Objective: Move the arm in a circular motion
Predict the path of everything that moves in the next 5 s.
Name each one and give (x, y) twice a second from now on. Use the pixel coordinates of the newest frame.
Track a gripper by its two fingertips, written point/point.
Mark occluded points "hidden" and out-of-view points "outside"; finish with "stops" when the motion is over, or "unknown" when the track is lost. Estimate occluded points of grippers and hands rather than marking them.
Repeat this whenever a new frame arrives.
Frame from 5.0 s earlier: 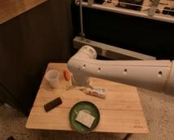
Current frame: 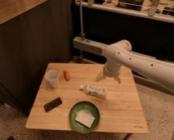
robot's right gripper: (117, 82)/(98, 81) (114, 85)/(94, 85) (110, 83)/(90, 84) (106, 82)/(86, 83) (118, 77)/(100, 77) (133, 79)/(115, 77) (146, 92)/(127, 88) (140, 104)/(119, 99) (122, 116)/(101, 110) (116, 110)/(94, 107) (104, 104)/(83, 103)

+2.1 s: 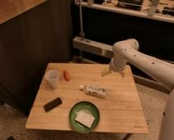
robot's right gripper: (121, 76)/(103, 76) (137, 81)/(119, 78) (146, 95)/(127, 90) (135, 107)/(115, 101) (120, 116)/(99, 111) (113, 108)/(92, 105) (102, 102)/(81, 102) (93, 96)/(72, 98) (89, 90)/(69, 92) (86, 84)/(66, 87) (95, 82)/(76, 83)

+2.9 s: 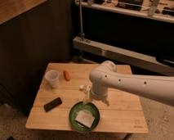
robot's right gripper: (104, 104)/(83, 103) (94, 98)/(73, 99) (90, 92)/(70, 94) (86, 85)/(67, 88) (92, 82)/(73, 84) (102, 81)/(83, 82) (113, 84)/(94, 84) (115, 85)/(96, 85) (116, 85)/(96, 86) (112, 83)/(92, 85) (114, 83)/(94, 85)

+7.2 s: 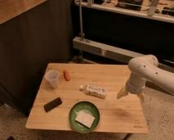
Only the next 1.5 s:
robot's right gripper: (140, 99)/(119, 96) (136, 117)/(113, 116) (112, 116)/(90, 123) (90, 108)/(70, 121)

